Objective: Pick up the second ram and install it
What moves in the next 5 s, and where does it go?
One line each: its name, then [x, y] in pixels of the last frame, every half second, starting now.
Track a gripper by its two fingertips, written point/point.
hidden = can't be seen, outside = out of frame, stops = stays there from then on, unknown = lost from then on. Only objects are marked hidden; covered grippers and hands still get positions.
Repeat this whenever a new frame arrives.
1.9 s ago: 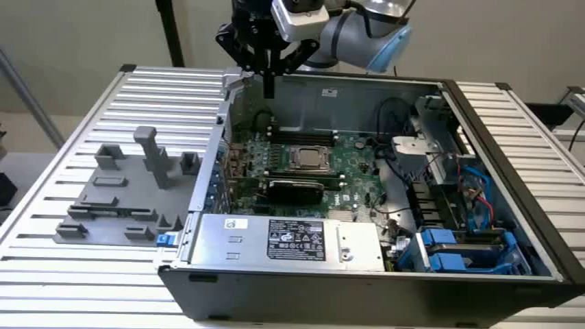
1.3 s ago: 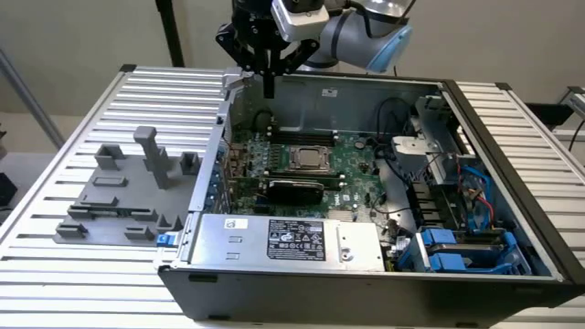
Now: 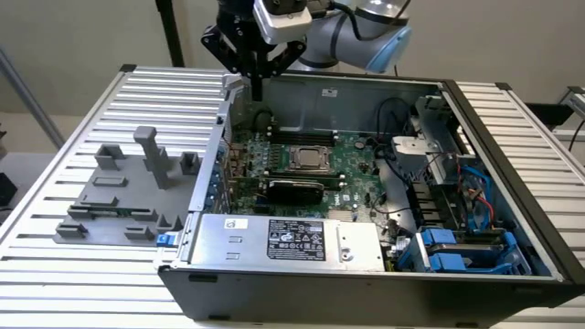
robot gripper: [254, 100]/[260, 100] [238, 102]/[243, 102] [221, 104]/[227, 104] [204, 106]/[209, 106] [187, 109]/[193, 108] [171, 110]/[176, 110] [155, 113]/[160, 113] [139, 116]/[145, 116] [124, 120]/[129, 119] [108, 124]/[114, 123] [94, 127]/[99, 126]

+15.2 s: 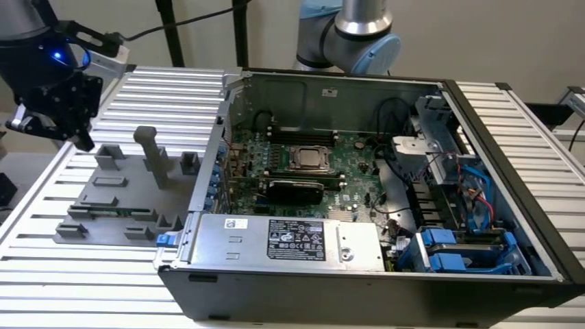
robot gripper: [86, 150]/[90, 146] [86, 153]/[91, 149] [87, 156]/[91, 152] [88, 158]/[92, 155] [89, 161]/[94, 157] [91, 164]/[95, 160] [93, 169]/[97, 164] [91, 179]/[101, 166] [93, 184]/[103, 170] [95, 188]/[105, 174] [97, 192]/[107, 178]

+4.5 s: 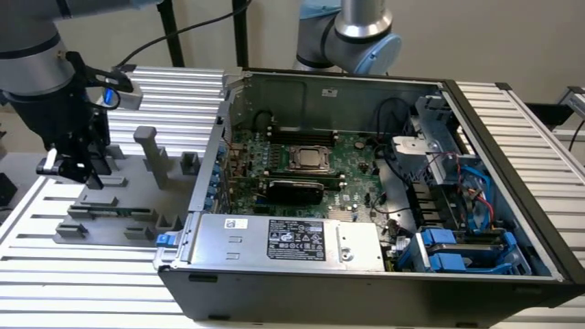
robot gripper: [95, 188]/[105, 174] [97, 192]/[107, 178] [100, 197]/[109, 182] [102, 201]/[111, 186] [104, 205]/[113, 190] [106, 208]/[115, 194] [108, 212]/[116, 197] [110, 214]/[117, 201] [111, 217]/[119, 204] [113, 216]/[118, 208] [114, 214]/[117, 209]

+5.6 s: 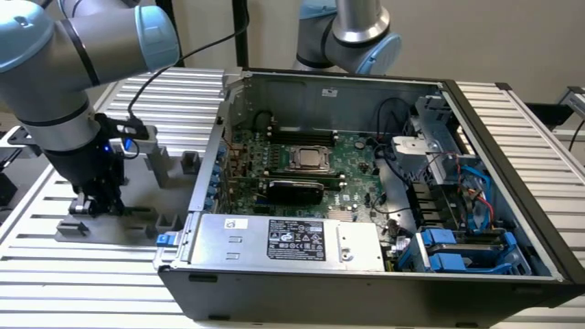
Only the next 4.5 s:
green RAM stick: [112, 210] [109, 205] [107, 199] [105, 190] [102, 181] [102, 172] [111, 161] [119, 150] [128, 139] [134, 131]
robot gripper: [115, 213]/[117, 209] [113, 208]/[115, 204] [110, 202]/[113, 198] [107, 194]/[110, 190] [106, 185]/[108, 181] [106, 176]/[109, 172] [115, 165]/[117, 162] [123, 155]/[126, 151] [132, 144]/[134, 140] [139, 135]/[141, 132]

